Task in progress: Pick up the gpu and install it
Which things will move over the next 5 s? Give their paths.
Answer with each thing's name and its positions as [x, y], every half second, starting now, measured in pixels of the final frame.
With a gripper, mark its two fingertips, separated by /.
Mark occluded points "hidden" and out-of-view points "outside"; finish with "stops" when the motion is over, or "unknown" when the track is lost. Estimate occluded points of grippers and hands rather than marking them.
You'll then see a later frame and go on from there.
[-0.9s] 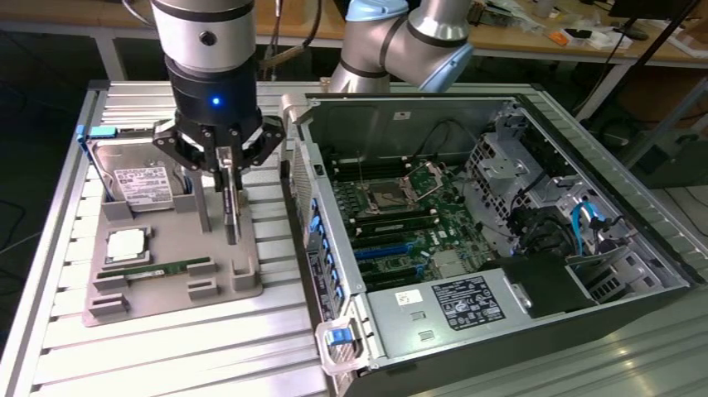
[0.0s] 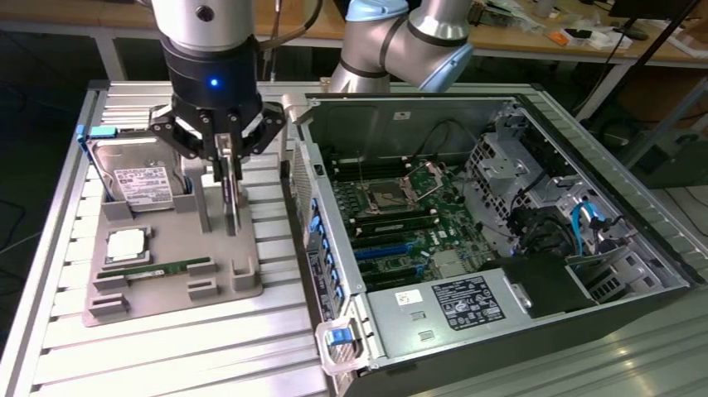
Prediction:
graphics card: [229, 182] [229, 179] [228, 176] [228, 172] [228, 169] [227, 162] [227, 156] [226, 150] [226, 143] [226, 142] [225, 138]
black two-finger gripper: [218, 181]/[237, 179] [218, 178]/[237, 175] [217, 174]/[237, 172] [217, 171]/[237, 169] [217, 168]/[237, 165] [216, 162]/[236, 160] [215, 156]/[235, 154] [214, 150]/[235, 148] [214, 143]/[234, 141] [213, 142]/[234, 140] [213, 138]/[234, 135]

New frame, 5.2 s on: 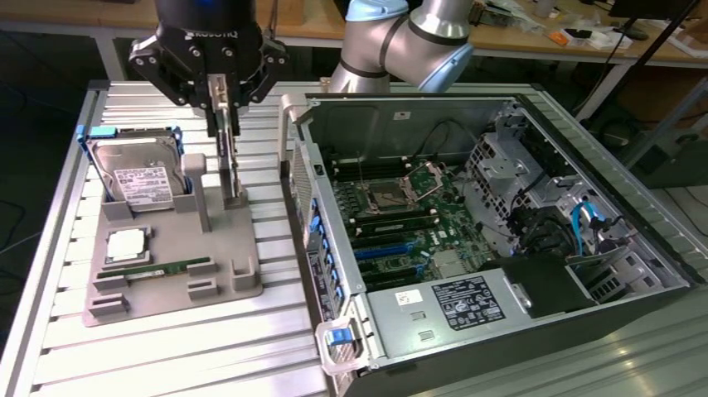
graphics card: [225, 136] [226, 127] [228, 118] [229, 109] [231, 100] [241, 98] [258, 98] [275, 98] [292, 98] [309, 98] [325, 99]
black two-finger gripper: [212, 136]/[234, 133] [214, 128]/[236, 126] [215, 119]/[238, 118] [216, 111]/[239, 110] [218, 103]/[241, 102] [228, 101]/[251, 100] [245, 101]/[268, 100] [262, 101]/[285, 100] [280, 101]/[302, 100] [296, 101]/[318, 100] [313, 101]/[334, 100]

